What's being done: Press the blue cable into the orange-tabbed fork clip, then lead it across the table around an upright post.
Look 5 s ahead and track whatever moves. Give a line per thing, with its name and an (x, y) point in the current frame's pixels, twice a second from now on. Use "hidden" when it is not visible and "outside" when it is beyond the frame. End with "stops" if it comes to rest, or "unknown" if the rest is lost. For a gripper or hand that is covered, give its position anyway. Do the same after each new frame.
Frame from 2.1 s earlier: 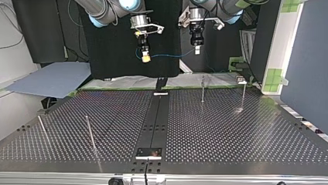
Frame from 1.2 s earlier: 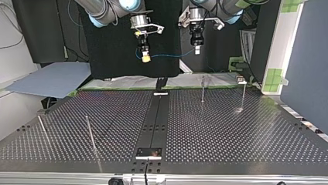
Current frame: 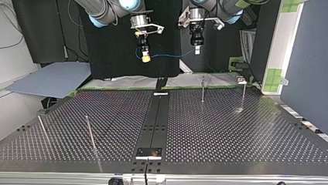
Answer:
blue cable: (182, 56) (182, 54) (182, 53) (183, 51) (184, 49) (185, 60) (187, 71) (190, 64) (190, 68) (188, 71) (188, 72)
robot's left gripper: (197, 53) (197, 53) (197, 53) (198, 48) (198, 46) (199, 53) (202, 60) (207, 61) (212, 68) (210, 69) (209, 73)
robot's right gripper: (147, 59) (148, 55) (148, 54) (148, 54) (149, 54) (157, 60) (158, 64) (160, 65) (159, 71) (155, 74) (156, 73)

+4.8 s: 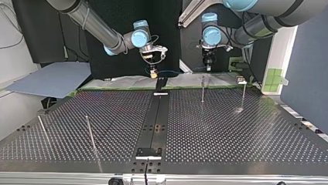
blue cable: (187, 72) (189, 74) (191, 78) (192, 81) (191, 78) (187, 76) (186, 77) (186, 78) (187, 83) stops
robot's left gripper: (209, 70) (215, 76) (219, 77) (217, 74) (217, 76) (217, 80) (217, 83) (216, 87) (218, 94) (218, 95) (216, 91)
robot's right gripper: (155, 74) (157, 74) (157, 75) (162, 76) (159, 74) (154, 74) (152, 77) (152, 83) (151, 91) (148, 95) (149, 94)

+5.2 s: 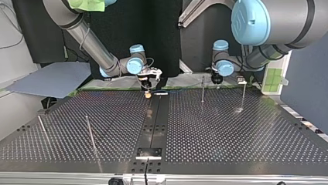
robot's left gripper: (217, 86) (216, 81) (213, 75) (208, 71) (207, 72) (207, 72) (206, 71) (198, 78) (189, 77) (188, 82) (189, 88)

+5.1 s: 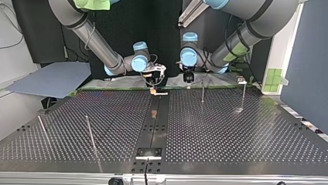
blue cable: (191, 84) (191, 84) (191, 85) (190, 86) (190, 86) (190, 86) (187, 90) (184, 97) (180, 103) (177, 107) (175, 112)
robot's left gripper: (189, 86) (189, 85) (190, 88) (190, 88) (191, 88) (191, 87) (188, 92) (184, 98) (178, 105) (177, 108) (178, 115)
robot's right gripper: (154, 90) (154, 90) (154, 90) (154, 89) (154, 89) (154, 90) (152, 100) (151, 107) (149, 111) (143, 117) (139, 121)

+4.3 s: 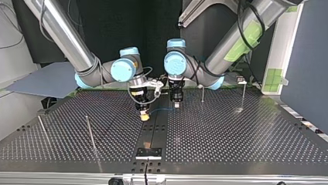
blue cable: (178, 105) (176, 110) (174, 115) (166, 121) (158, 127) (154, 130) (152, 129) (151, 128) (152, 124) (157, 113) (163, 104)
robot's left gripper: (177, 107) (178, 112) (176, 117) (168, 123) (158, 131) (152, 134) (151, 134) (151, 133) (151, 130) (161, 115) (167, 107)
robot's right gripper: (146, 115) (140, 120) (136, 123) (124, 131) (111, 135) (101, 137) (95, 139) (95, 138) (97, 137) (109, 126) (118, 114)

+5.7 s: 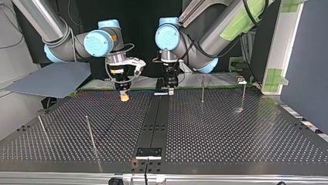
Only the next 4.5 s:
blue cable: (168, 91) (172, 83) (176, 72) (178, 62) (177, 60) (180, 60) stops
robot's left gripper: (172, 94) (174, 85) (177, 76) (183, 59) (185, 56) (192, 63) (204, 71) (211, 73) (207, 75) (207, 74)
robot's right gripper: (126, 95) (134, 88) (143, 84) (146, 81) (147, 81) (151, 79) stops

